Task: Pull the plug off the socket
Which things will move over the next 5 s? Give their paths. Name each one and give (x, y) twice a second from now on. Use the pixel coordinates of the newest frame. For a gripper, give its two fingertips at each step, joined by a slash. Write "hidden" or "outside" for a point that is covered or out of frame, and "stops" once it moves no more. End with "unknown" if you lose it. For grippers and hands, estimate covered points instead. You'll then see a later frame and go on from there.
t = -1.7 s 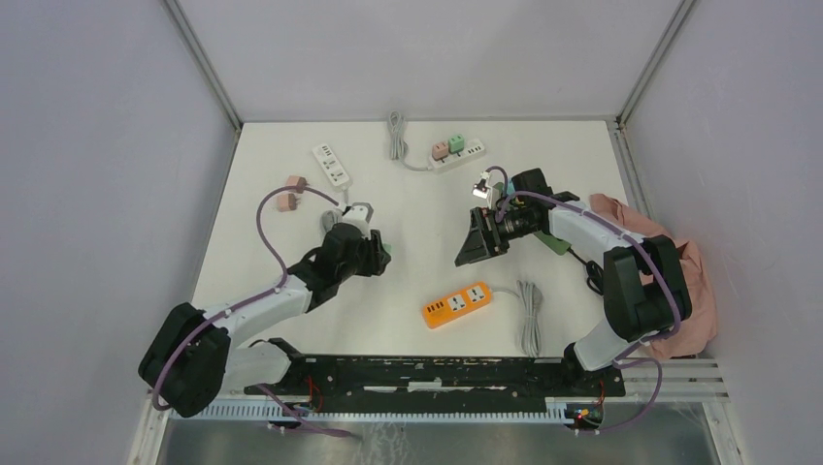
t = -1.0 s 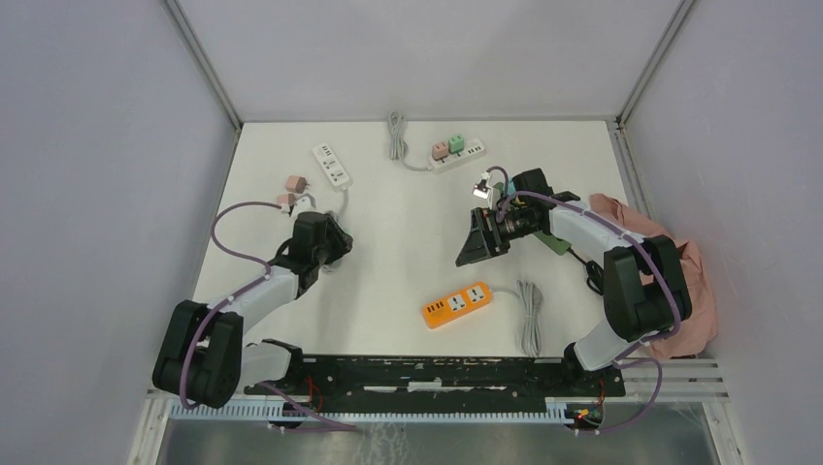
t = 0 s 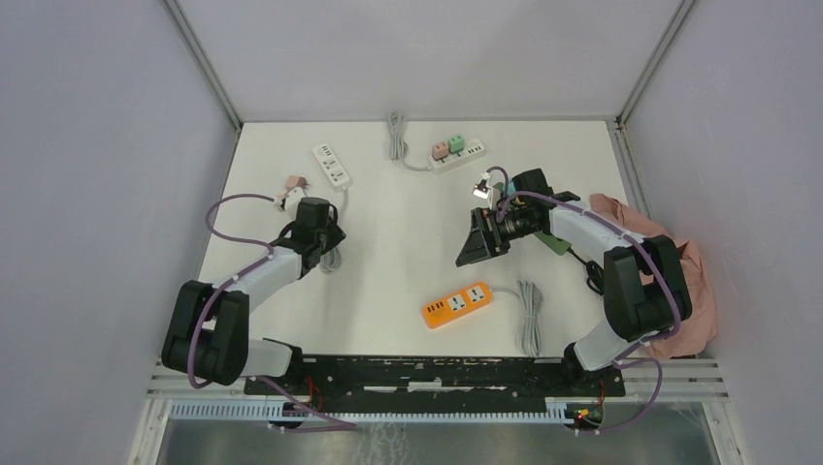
orange power strip: (457, 304) (457, 304) (457, 304) (457, 304) (457, 304) (457, 304) (457, 304) (459, 307) (460, 306) (422, 282) (372, 257)
robot's left gripper: (326, 238)/(338, 230) (314, 223)/(322, 213) (309, 233)/(324, 212) (336, 229)/(350, 213) (407, 258)/(422, 267) (431, 293)/(447, 317) (439, 294)/(457, 324) (450, 287)/(466, 320) (450, 292)/(459, 308) (409, 273)/(422, 285) (353, 251)/(370, 252)
robot's right gripper: (457, 262)/(470, 260) (457, 262)/(470, 259) (458, 262)/(470, 259) (464, 257)/(476, 251) (472, 251)/(484, 244) (478, 247)/(490, 240) stops

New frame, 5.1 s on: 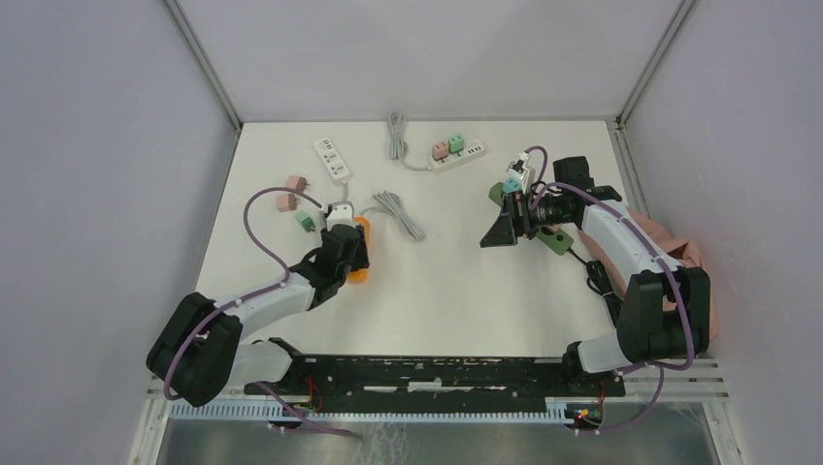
green power strip: (531, 220) (531, 220) (531, 220) (531, 220) (531, 220) (531, 220) (531, 220) (531, 220) (531, 220) (529, 220) (501, 238)
robot's left gripper: (346, 250)/(363, 248) (339, 242)/(355, 236) (335, 244)/(364, 230) (342, 218)/(372, 202) (360, 202)/(390, 204) (350, 206)/(380, 220) (346, 208)/(378, 221) stops
robot's right gripper: (481, 242)/(494, 235) (481, 242)/(494, 235) (482, 242)/(495, 235) (494, 241)/(511, 227) (513, 215)/(533, 187) (516, 217)/(539, 195) (537, 219)/(566, 199) (537, 226)/(564, 207) (538, 236)/(562, 221) (540, 235)/(553, 227) (512, 250)/(520, 237)

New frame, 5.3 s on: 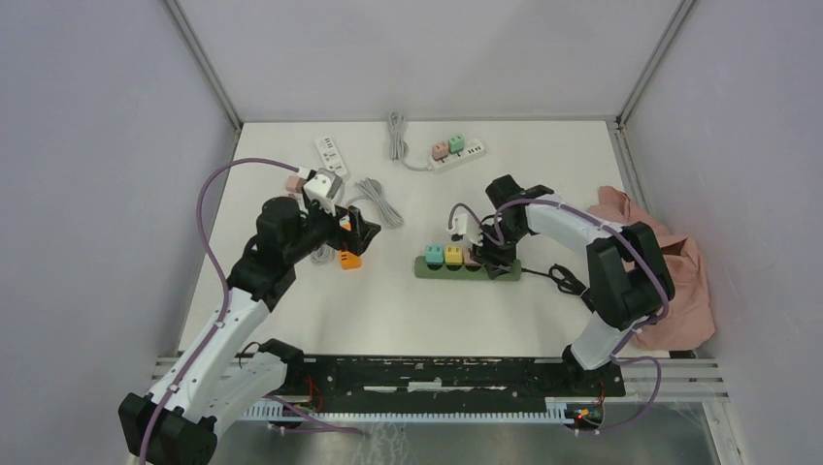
green power strip: (468, 268) (451, 295) stops
robot's left gripper: (348, 211)/(378, 226) (354, 211)/(382, 228) (360, 211)/(386, 229) (387, 238)/(403, 254) (403, 267)/(418, 301) (412, 268)/(424, 297) (426, 278)/(432, 297) (427, 286)/(431, 299) stops
robot's right gripper: (490, 277)/(490, 260) (478, 299)/(470, 276) (487, 289)/(480, 252) (476, 281)/(468, 242) (483, 290)/(475, 254) (484, 289)/(477, 252) (478, 296)/(472, 261) (475, 291)/(470, 270) (473, 285)/(471, 276) stops

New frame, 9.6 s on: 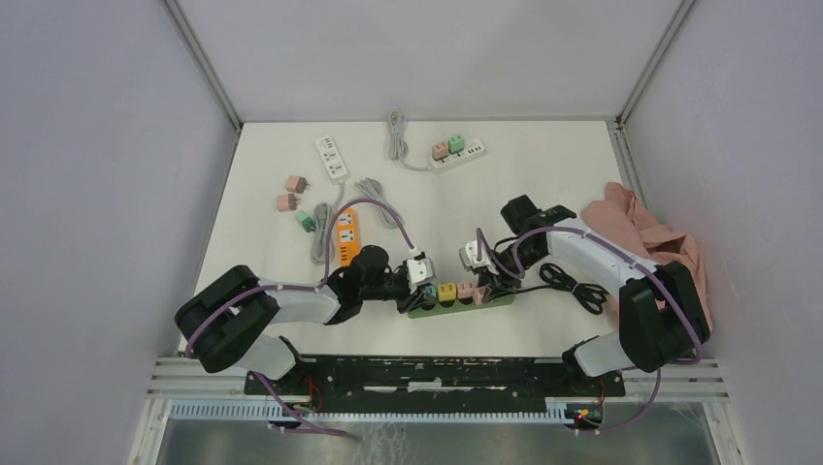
pink plug adapter: (482, 292) (486, 285) (482, 282) (477, 280) (472, 278) (466, 272) (461, 266) (458, 263) stops
robot's left gripper: (434, 289)/(436, 298) (433, 288)/(436, 298) (422, 269)/(435, 293) (412, 261)/(430, 285) (412, 254)/(428, 277) (410, 254)/(425, 276) (406, 252)/(424, 271) (409, 250)/(428, 271) (412, 246)/(433, 269) (427, 242)/(449, 262) (442, 247)/(471, 264)
robot's right gripper: (481, 300)/(477, 290) (488, 288)/(485, 278) (481, 287)/(478, 277) (477, 284)/(474, 276) (473, 279)/(471, 271) (465, 270)/(465, 264) (460, 261)/(460, 257) (457, 256)/(458, 254) stops

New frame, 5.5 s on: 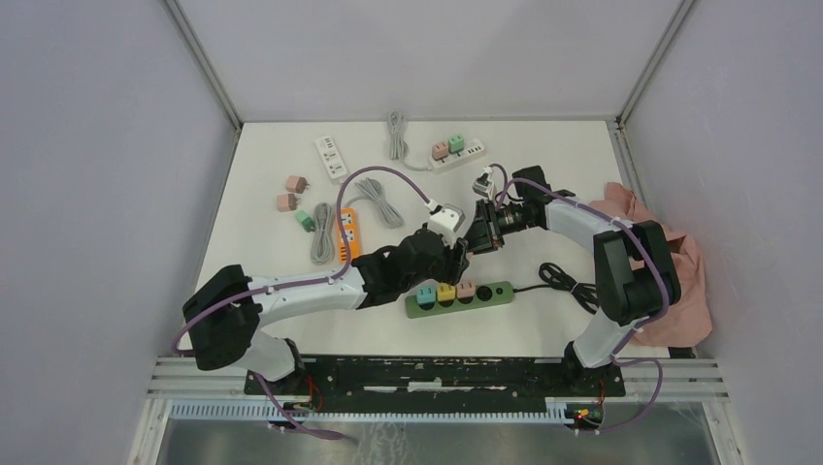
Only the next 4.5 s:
pink plug adapter: (460, 258) (458, 258) (416, 249) (369, 234) (352, 228) hidden hidden hidden hidden hidden
robot's left gripper: (449, 252)/(467, 262) (447, 255)/(462, 263) (404, 250)/(419, 255) (355, 236)/(369, 234) (343, 238)/(355, 233) (339, 240)/(351, 233) (330, 239)/(343, 230) (326, 233)/(338, 222) (322, 232)/(334, 222) (314, 215)/(324, 203)

